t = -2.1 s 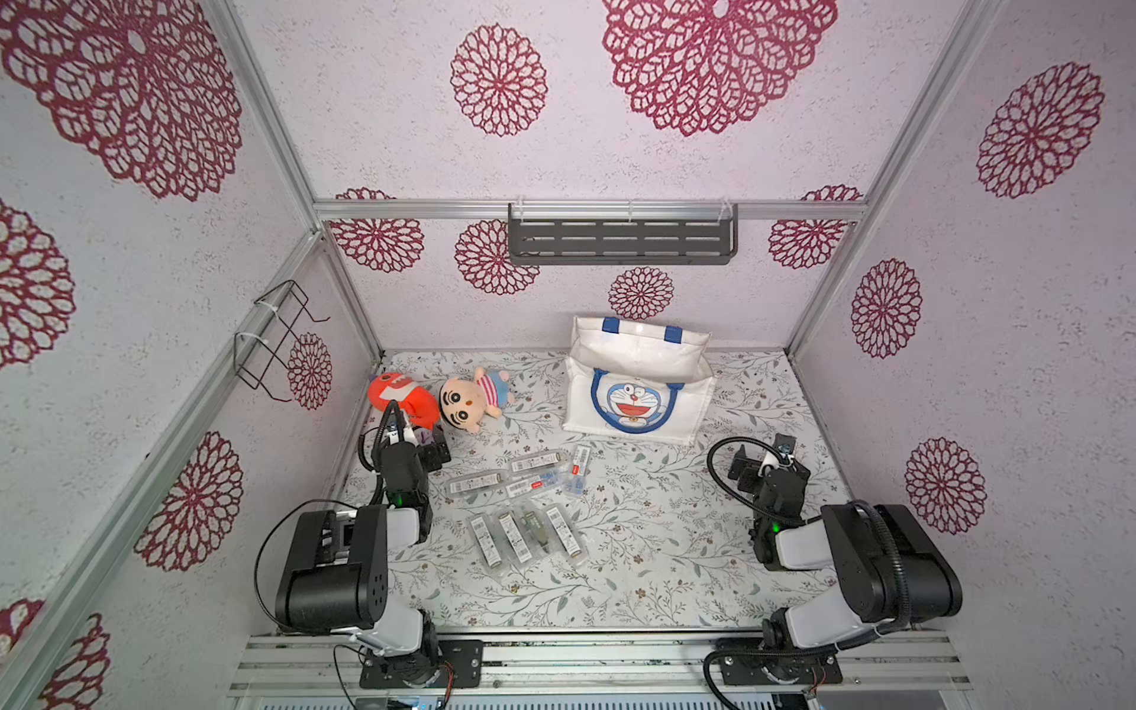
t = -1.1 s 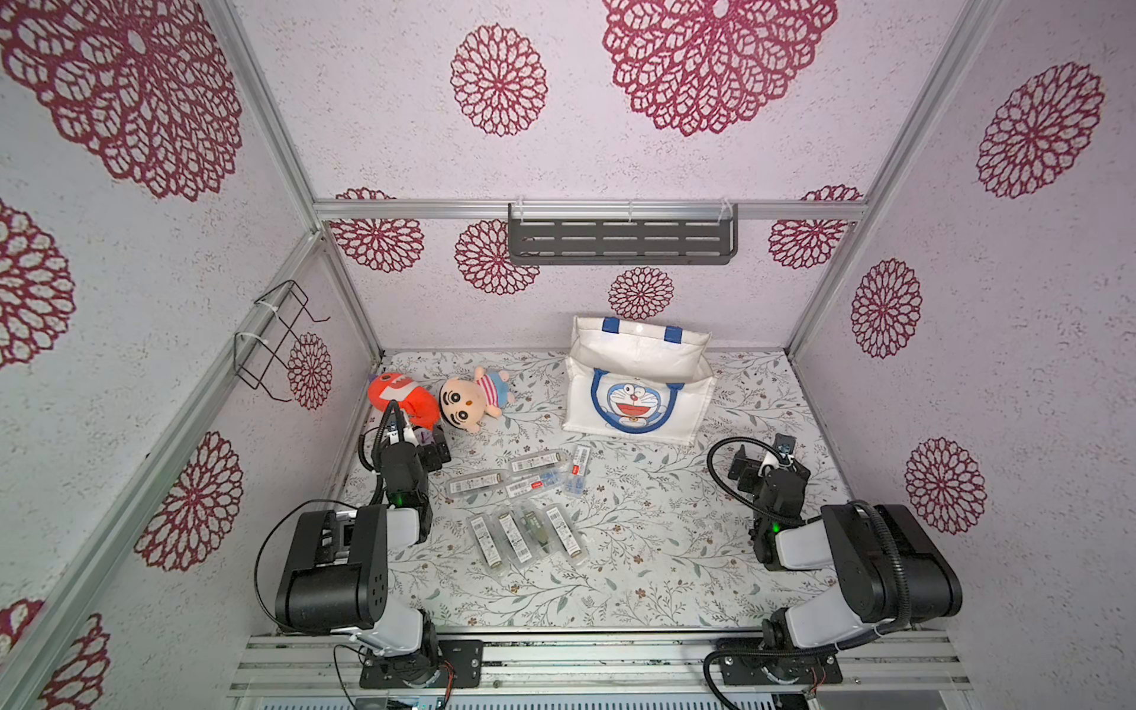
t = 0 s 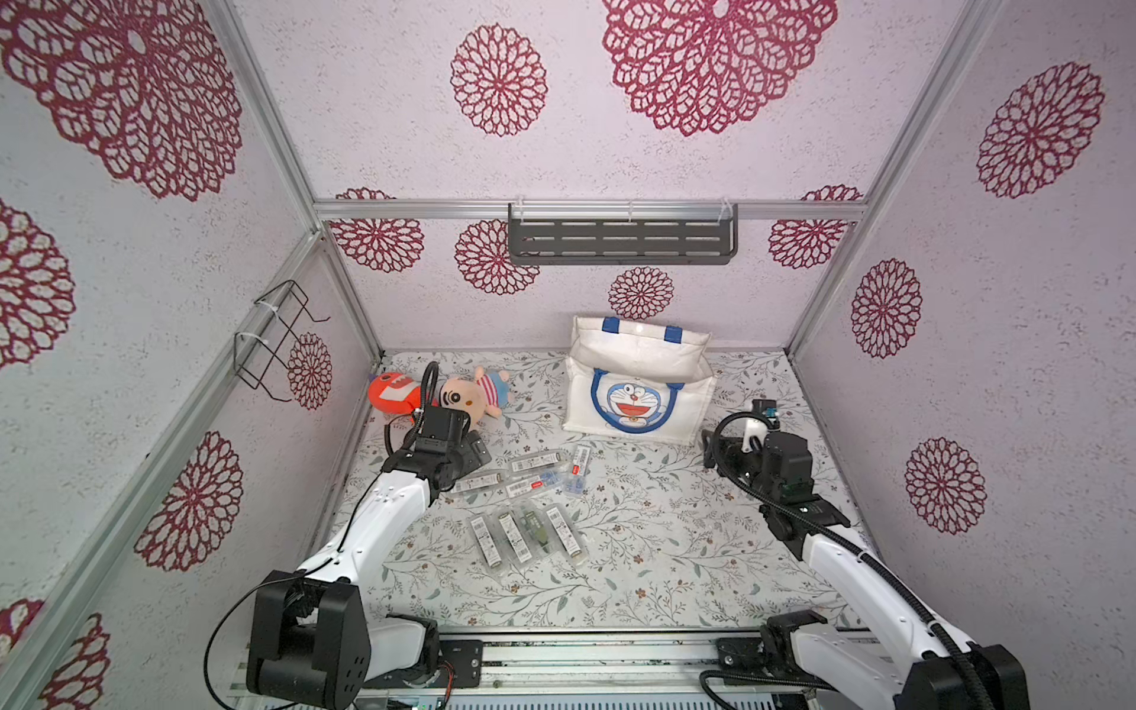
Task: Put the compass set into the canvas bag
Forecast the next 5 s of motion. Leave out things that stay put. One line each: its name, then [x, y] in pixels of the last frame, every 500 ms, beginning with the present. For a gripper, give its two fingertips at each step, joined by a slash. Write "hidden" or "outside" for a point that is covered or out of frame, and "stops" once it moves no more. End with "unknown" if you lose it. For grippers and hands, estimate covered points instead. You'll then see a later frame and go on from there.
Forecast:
clear compass case with white label: [474, 483] [474, 483] [474, 483] [474, 483] [474, 483] [475, 482] [476, 481] hidden hidden [545, 444] [561, 446]
robot's left gripper: [437, 472]/[477, 449] [456, 495]/[475, 458] [466, 505]/[480, 467] [473, 493]/[481, 468] [475, 490]/[482, 470] [472, 501]/[486, 466] [481, 493]/[492, 466] [484, 490]/[491, 473] [472, 475]/[485, 458] [533, 455]/[554, 459] [550, 457]/[568, 468]
robot's right gripper: [703, 433]/[743, 435] [647, 461]/[679, 446] [621, 476]/[648, 453] [615, 478]/[642, 454] [618, 470]/[647, 447] [614, 469]/[643, 446] [611, 470]/[639, 447] [608, 472]/[636, 448] [604, 469]/[633, 451] [595, 439]/[622, 433] [576, 431]/[599, 430]

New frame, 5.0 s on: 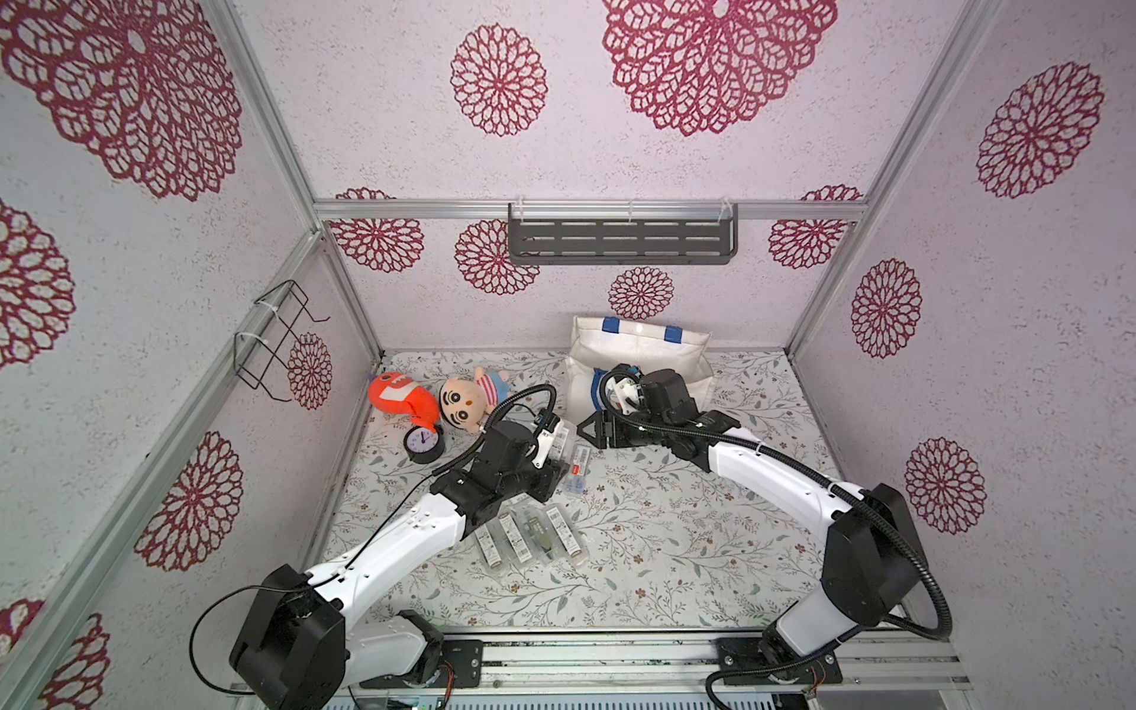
clear compass case with white label: [561, 446] [566, 446] [568, 446] [570, 447] [570, 447] [593, 414] [625, 364] hidden hidden hidden hidden
white Doraemon canvas bag: [639, 380] [639, 380] [639, 380] [639, 380] [639, 380] [639, 380] [639, 380] [639, 380] [641, 380] [656, 381] [672, 385]
robot's left gripper: [550, 457]/[568, 468] [557, 455]/[574, 467] [561, 455]/[578, 467] [565, 454]/[581, 467] [565, 454]/[583, 468] [553, 440]/[583, 461] [530, 438]/[563, 448] [513, 451]/[547, 456] [514, 457]/[547, 460] stops
robot's right gripper: [576, 431]/[599, 430] [579, 432]/[601, 432] [575, 431]/[592, 429] [572, 437]/[583, 436] [574, 435]/[580, 434] [588, 418]/[595, 417] [655, 311]/[663, 311] [643, 343]/[651, 343] [655, 360]/[664, 359] [704, 380]/[712, 379] [696, 372]/[705, 372]

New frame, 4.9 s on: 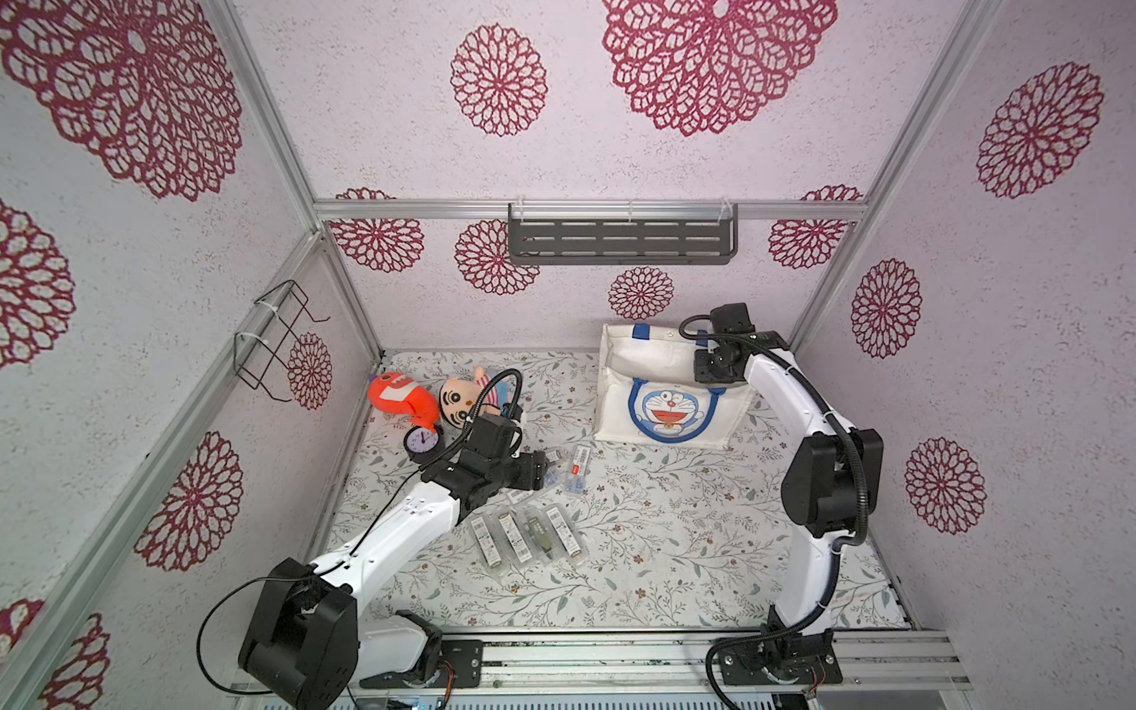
clear compass case with white label: [533, 463] [533, 463] [533, 463] [533, 463] [533, 463] [533, 463] [533, 462] [534, 455] [537, 437] [557, 424] [562, 424]
robot's left gripper: [514, 460]/[547, 463] [501, 470]/[534, 471] [498, 465]/[531, 468] [502, 452]/[533, 461] [504, 449]/[530, 466] [513, 454]/[536, 474] [517, 456]/[536, 475] [525, 460]/[538, 472] [526, 446]/[542, 456] [547, 434]/[564, 447] [555, 433]/[572, 447]
robot's right gripper: [705, 372]/[714, 372] [679, 383]/[687, 383] [678, 386]/[696, 387] [682, 371]/[710, 372] [693, 360]/[724, 361] [688, 374]/[720, 374] [684, 376]/[714, 375] [685, 375]/[716, 375] [681, 382]/[710, 382] [623, 400]/[649, 396] [593, 408]/[615, 407]

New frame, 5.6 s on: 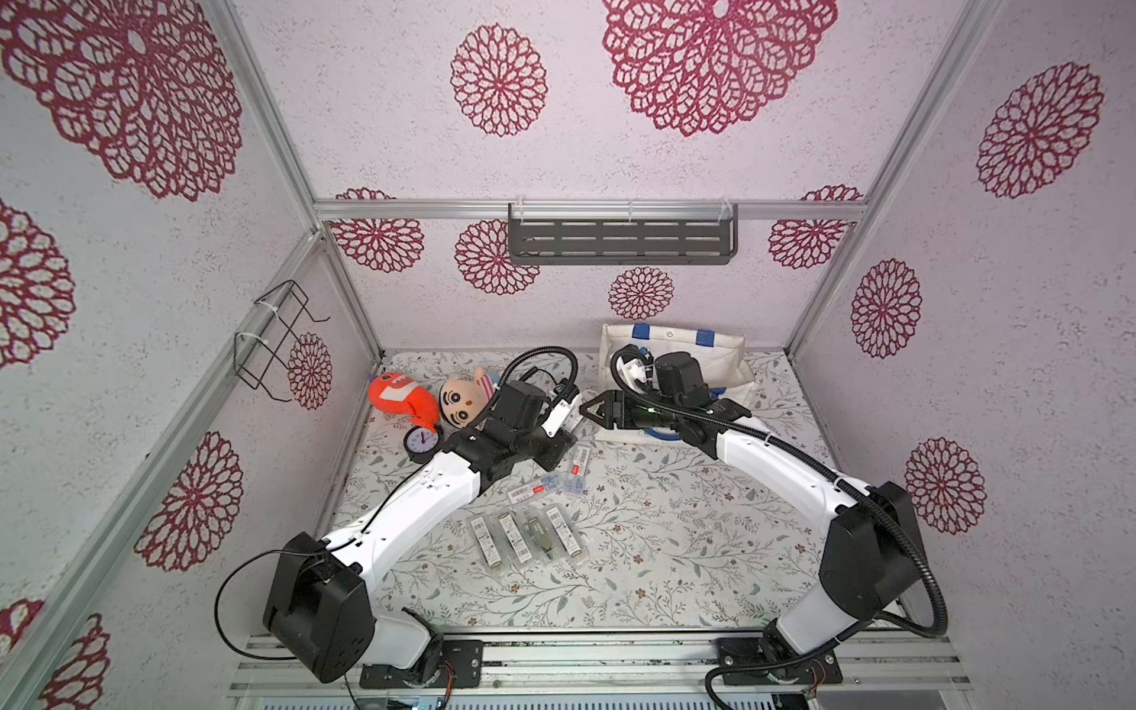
clear compass case with white label: [568, 424] [570, 424] [571, 424] [578, 423] [633, 370] [674, 356] [664, 371] hidden hidden hidden hidden
robot's left gripper: [558, 427]/[575, 441] [559, 427]/[576, 441] [557, 427]/[577, 444] [549, 437]/[576, 458] [546, 440]/[575, 455] [543, 447]/[572, 459] [542, 453]/[571, 465] [542, 457]/[571, 467] [542, 460]/[571, 470] [546, 463]/[574, 473] [560, 457]/[592, 468]
robot's right gripper: [580, 410]/[596, 411] [575, 412]/[586, 413] [576, 413]/[582, 413] [584, 412]/[590, 412] [668, 333]/[676, 334] [683, 339]/[691, 340] [668, 356]/[676, 357] [666, 374]/[673, 375] [663, 387]/[680, 389] [669, 366]/[693, 368] [696, 362]/[726, 365]

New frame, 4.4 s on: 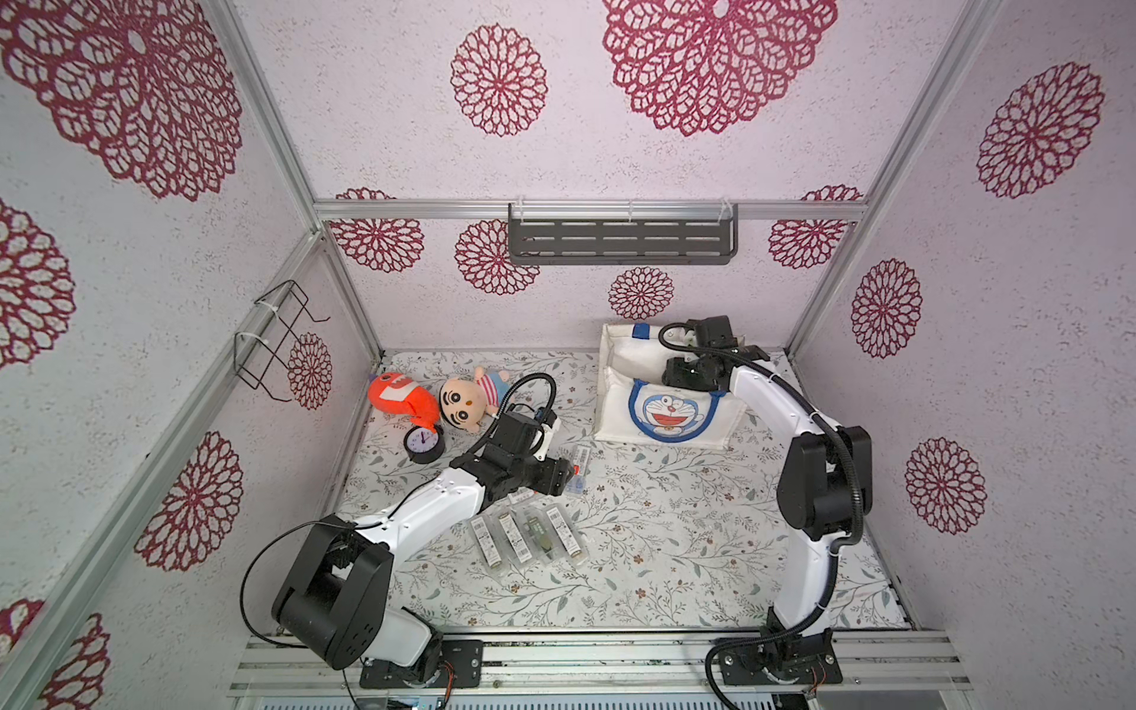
clear compass case with red and blue parts: [577, 469] hidden hidden hidden hidden hidden [583, 434] stops
robot's left gripper: [544, 463]/[573, 473] [559, 455]/[590, 466] [562, 468]/[593, 478] [567, 470]/[592, 478] [570, 470]/[587, 476] [571, 460]/[588, 466] [574, 438]/[591, 447] stops
robot's right gripper: [665, 378]/[687, 379] [693, 350]/[723, 352] [695, 388]/[726, 391] [696, 388]/[727, 391] [696, 389]/[727, 392] [691, 390]/[720, 392] [643, 395]/[667, 395] [593, 416]/[611, 415] [586, 418]/[596, 418] stops

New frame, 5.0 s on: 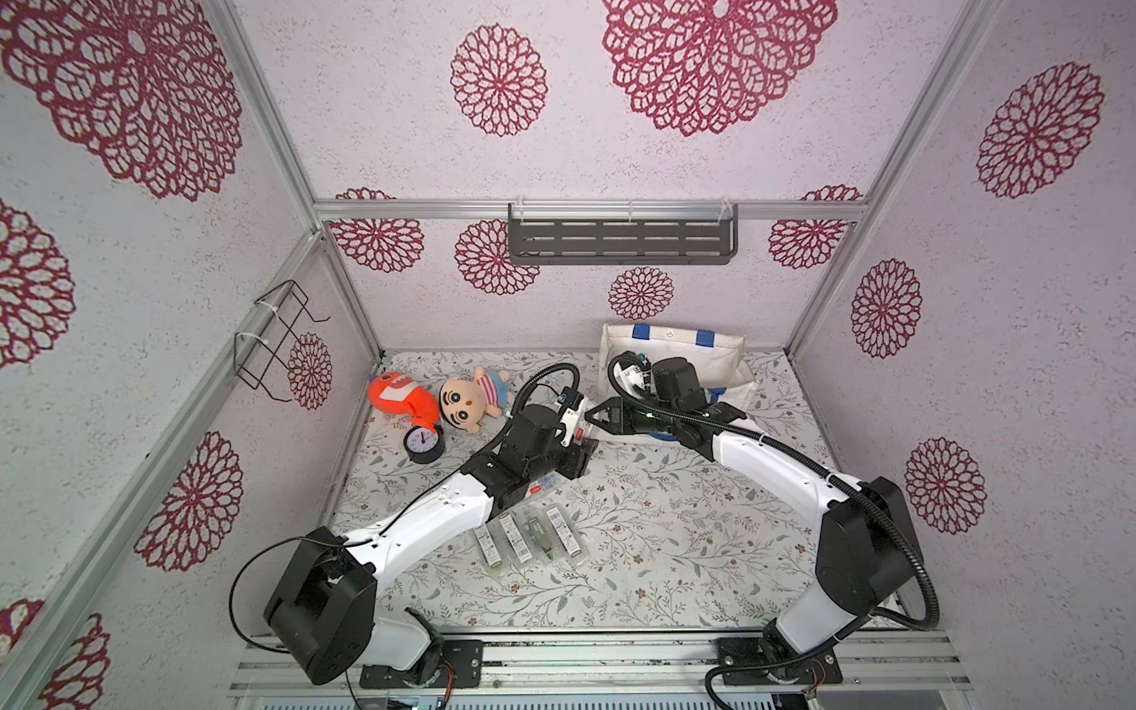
clear compass case with red and blue parts: [580, 431] [611, 396] [651, 363] [683, 353] [675, 371] hidden hidden hidden hidden hidden hidden
robot's left gripper: [572, 430]/[597, 443] [566, 440]/[593, 454] [566, 447]/[593, 461] [565, 449]/[592, 463] [565, 452]/[592, 466] [564, 452]/[591, 465] [548, 453]/[576, 463] [515, 476]/[546, 479] [501, 497]/[534, 499] [513, 480]/[540, 498] [511, 484]/[535, 503]
robot's right gripper: [587, 416]/[592, 416] [599, 398]/[605, 398] [678, 326]/[686, 327] [688, 337]/[696, 338] [679, 365]/[686, 367] [675, 385]/[682, 386] [663, 372]/[686, 375] [687, 342]/[716, 344] [679, 372]/[707, 373] stops

